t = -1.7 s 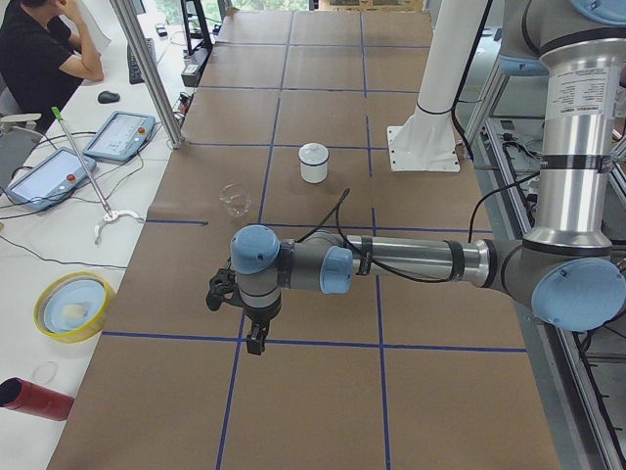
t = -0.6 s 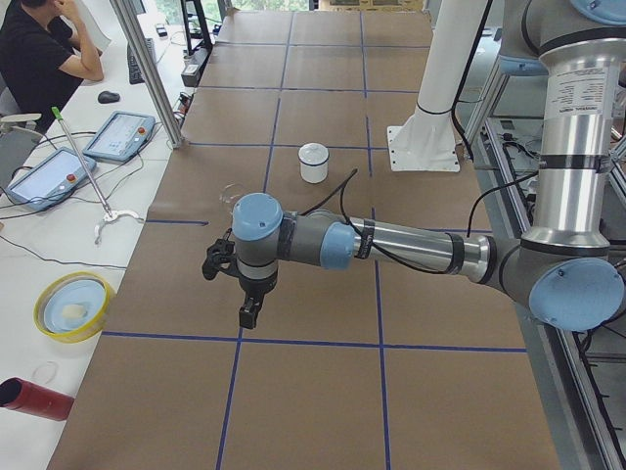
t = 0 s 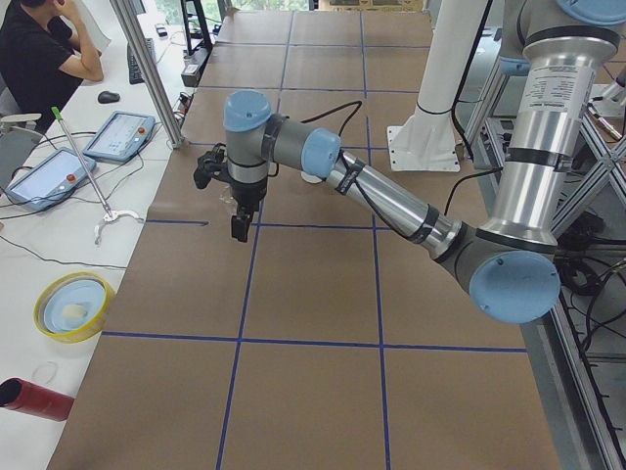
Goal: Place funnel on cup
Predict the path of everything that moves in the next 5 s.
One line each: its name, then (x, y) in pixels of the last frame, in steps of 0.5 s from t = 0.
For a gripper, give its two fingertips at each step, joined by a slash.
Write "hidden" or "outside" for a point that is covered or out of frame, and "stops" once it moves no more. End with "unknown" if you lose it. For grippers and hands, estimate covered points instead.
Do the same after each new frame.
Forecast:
white round lid: hidden hidden hidden (313, 153) (313, 153) (313, 153) (313, 153) (313, 153) (310, 149) (306, 144) (302, 141)
robot's left gripper: (243, 243)/(255, 215) (261, 175)/(268, 151) (284, 147)/(291, 127) (299, 145)/(305, 127) (308, 151)/(311, 135) (309, 154)/(312, 141) (310, 154)/(313, 143) (313, 154)/(315, 143) (315, 152)/(316, 146) (315, 148)/(317, 141) (304, 139)/(306, 133)

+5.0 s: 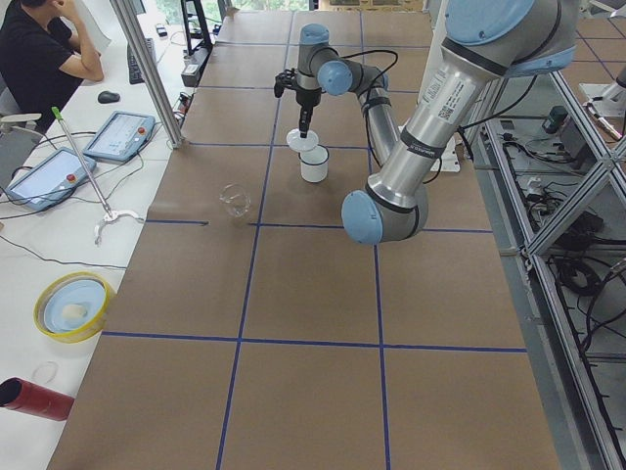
white round lid: (302, 140) (302, 161) (301, 177) (301, 189) (300, 201) stops
clear glass funnel: (235, 200) (235, 200) (235, 200) (235, 200) (235, 200) (235, 200) (235, 200) (235, 200) (235, 200) (237, 198) (226, 187)
robot's left gripper: (305, 139)/(307, 132) (301, 160)/(304, 153) (304, 184)/(306, 177) (301, 197)/(303, 190) (299, 202)/(304, 189) (277, 191)/(281, 172) (257, 192)/(254, 170) (244, 197)/(239, 174) (235, 195)/(231, 174) (231, 189)/(230, 182) (223, 175)/(223, 174)

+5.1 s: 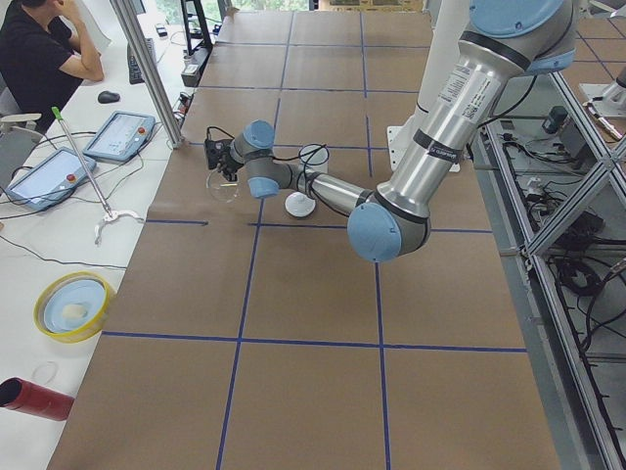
clear glass funnel: (223, 185) (239, 163) (257, 145) (284, 138) (298, 136) (304, 137) (309, 138) (311, 143) (313, 149) (314, 154) (314, 154)
robot's left gripper: (221, 171)/(221, 169) (235, 146)/(235, 144) (254, 130)/(254, 129) (283, 125)/(283, 123) (305, 122)/(305, 121) (310, 126)/(310, 125) (312, 130)/(312, 130) (316, 135)/(316, 133) (316, 142)/(317, 135) (312, 138)/(315, 123) (292, 134)/(295, 116)

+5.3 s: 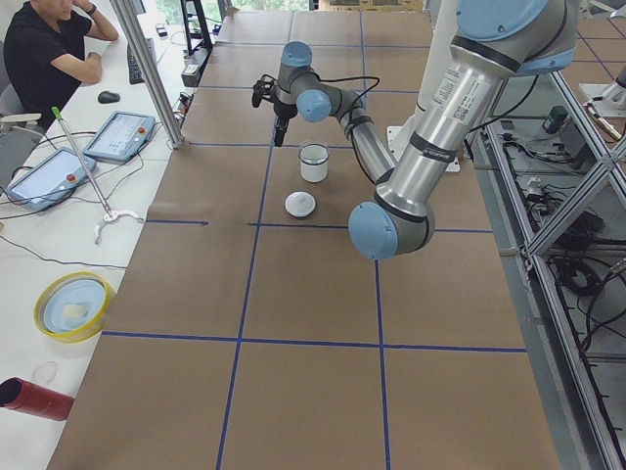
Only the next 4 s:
robot's left gripper: (278, 147)/(283, 127) (248, 202)/(259, 180) (245, 287)/(263, 261) (252, 344)/(268, 311) (268, 352)/(281, 318) stops

